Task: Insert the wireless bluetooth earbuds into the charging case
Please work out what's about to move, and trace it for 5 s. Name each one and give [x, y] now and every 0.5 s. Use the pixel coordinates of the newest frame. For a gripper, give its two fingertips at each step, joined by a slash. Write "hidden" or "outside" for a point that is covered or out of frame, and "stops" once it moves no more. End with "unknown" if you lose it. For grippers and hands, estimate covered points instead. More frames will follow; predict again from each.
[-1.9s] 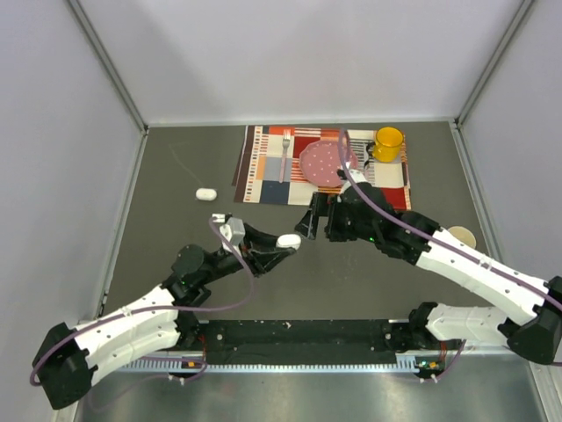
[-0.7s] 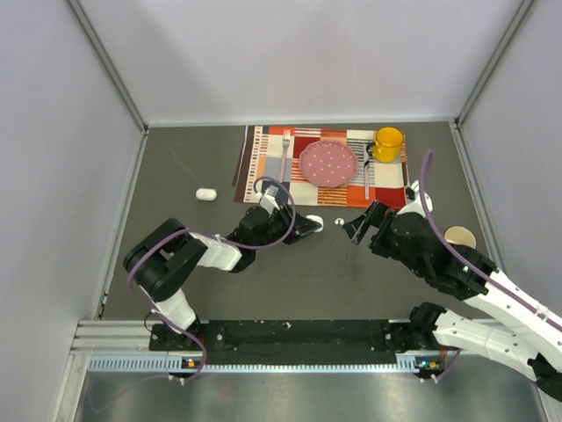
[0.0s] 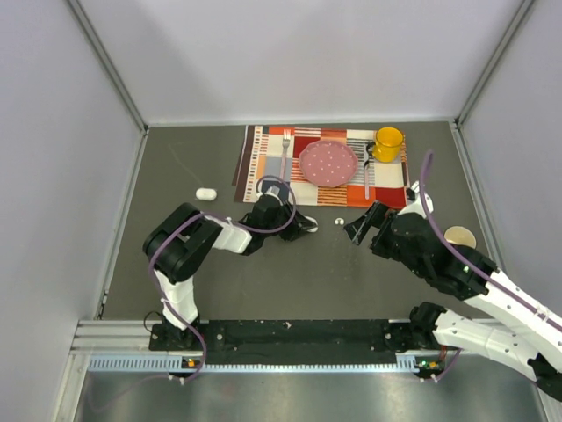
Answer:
robot's left gripper: [311, 228]/[315, 224] [310, 227]/[313, 223] [307, 227]/[312, 223] [303, 228]/[309, 223] [289, 231]/[297, 226] [254, 210]/[269, 203] [196, 203]/[217, 183] [184, 204]/[199, 181] [190, 204]/[204, 181] [193, 203]/[203, 182] [200, 206]/[209, 186]
robot's right gripper: [346, 226]/[373, 237] [341, 233]/[369, 241] [339, 235]/[368, 242] [339, 235]/[368, 242] [339, 235]/[368, 242] [340, 235]/[368, 242] [340, 234]/[369, 241] [342, 232]/[371, 240] [343, 231]/[372, 239] stops

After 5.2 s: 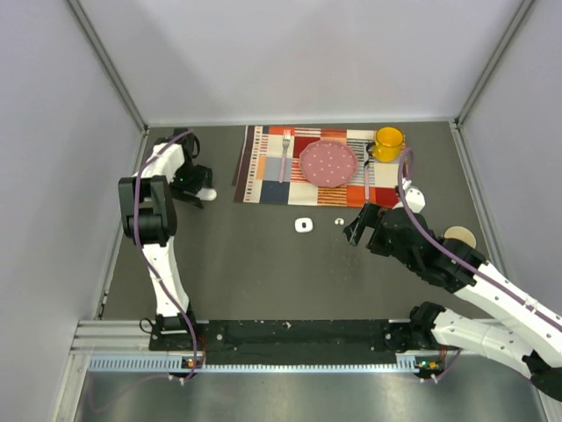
oblong white charging case: [205, 194] [204, 199] [204, 202] [229, 207] [259, 214] [275, 223] [284, 221] [286, 220] [287, 218] stops
robot's left gripper: [200, 207]/[209, 188] [203, 208]/[207, 198] [202, 211]/[208, 201] [221, 199]/[226, 188] [261, 217]/[266, 206] [276, 226]/[282, 215] [283, 223]/[288, 211] [285, 222]/[290, 211] stops
robot's right gripper: [347, 229]/[376, 236] [347, 229]/[376, 236] [346, 229]/[376, 237] [324, 233]/[348, 232] [298, 242]/[321, 231] [288, 232]/[311, 222] [287, 230]/[308, 223] [286, 223]/[305, 216] [281, 222]/[295, 217] [280, 217]/[291, 214] [284, 214]/[290, 212]

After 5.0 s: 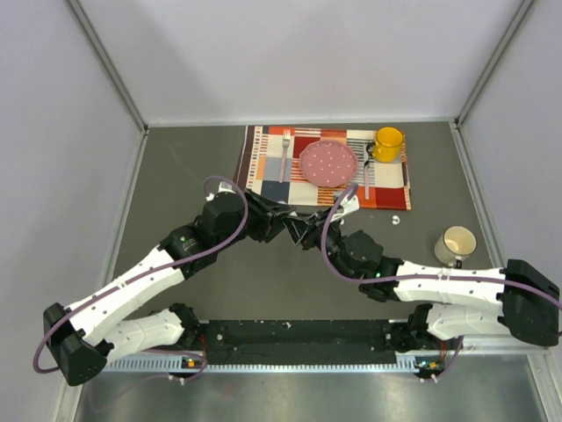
oblong white charging case: [290, 216] [298, 211] [307, 215] [305, 228] [303, 238] [303, 240] [303, 240] [303, 240] [300, 237] [297, 231] [296, 229]
robot's left gripper: [288, 220]/[293, 208] [286, 214]/[295, 195] [274, 200]/[291, 196] [262, 216]/[276, 239] [291, 228]/[295, 254] [298, 232]/[299, 249] [301, 237]/[301, 246] [301, 236]/[302, 244] [294, 232]/[296, 241] [291, 226]/[294, 235] [291, 226]/[294, 234]
robot's right gripper: [285, 214]/[290, 212] [297, 212]/[301, 210] [309, 219]/[312, 216] [307, 235]/[308, 232] [307, 238]/[307, 234] [307, 242]/[307, 238] [307, 242]/[306, 238] [307, 240]/[307, 234] [310, 226]/[313, 223] [301, 221]/[303, 235] [299, 224]/[299, 233]

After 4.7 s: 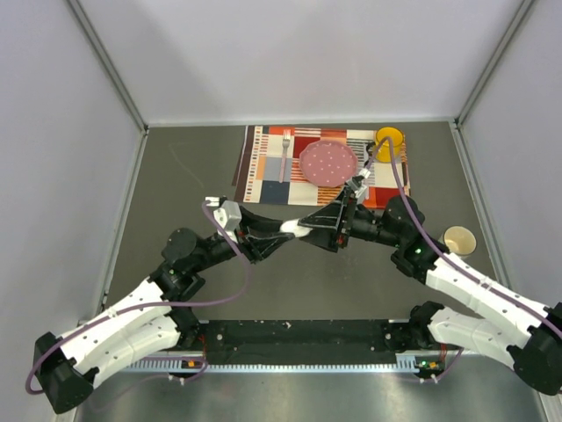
robot's left gripper: [290, 225]/[293, 233] [291, 227]/[294, 235] [292, 226]/[295, 235] [292, 225]/[296, 234] [293, 221]/[299, 237] [294, 221]/[301, 236] [298, 221]/[303, 234] [301, 223]/[305, 231] [303, 222]/[307, 231] [305, 223]/[308, 230] [302, 230]/[305, 238]
robot's right gripper: [300, 221]/[301, 235] [300, 222]/[299, 232] [299, 222]/[298, 229] [299, 221]/[298, 228] [300, 221]/[299, 228] [301, 221]/[299, 228] [301, 220]/[299, 227] [301, 219]/[299, 226] [301, 220]/[300, 227] [302, 218]/[300, 226] [312, 213]/[316, 223]

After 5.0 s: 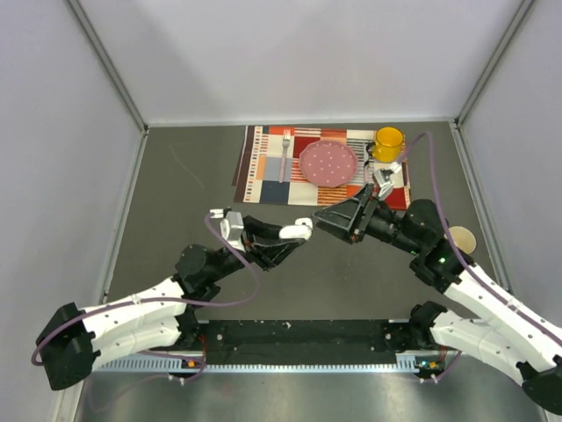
oblong white charging case: [295, 233] [294, 235] [296, 236] [297, 237] [298, 243] [295, 244] [291, 244] [287, 245] [282, 246] stops
robot's left gripper: [302, 231]/[305, 238] [300, 232]/[303, 240] [305, 235]/[307, 243] [305, 236]/[307, 244] [307, 244]/[308, 253] [303, 245]/[303, 255] [299, 246]/[300, 255] [295, 245]/[296, 255] [290, 246]/[291, 256] stops
robot's right gripper: [313, 213]/[318, 222] [316, 227]/[330, 220] [303, 239]/[319, 228] [305, 236]/[321, 225] [307, 225]/[324, 218] [315, 219]/[333, 215] [352, 204]/[380, 213] [388, 211]/[409, 226] [396, 221]/[408, 231] [399, 224]/[407, 230] [399, 219]/[407, 225]

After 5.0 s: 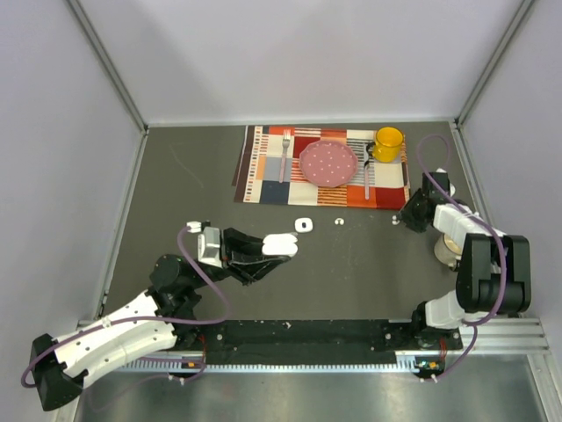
white earbud: [395, 220] [395, 219] [393, 217] [393, 216] [389, 221] [389, 222] [389, 222] [389, 221] [389, 221] [388, 219] [383, 204]
robot's right gripper: [400, 219]/[407, 225] [398, 219]/[404, 224] [395, 217]/[398, 220] [394, 217]/[397, 219] [389, 221]/[391, 223] [388, 220]/[392, 224] [391, 220]/[394, 222] [391, 223]/[392, 224] [391, 223]/[392, 224] [391, 223]/[391, 223] [387, 208]/[387, 208]

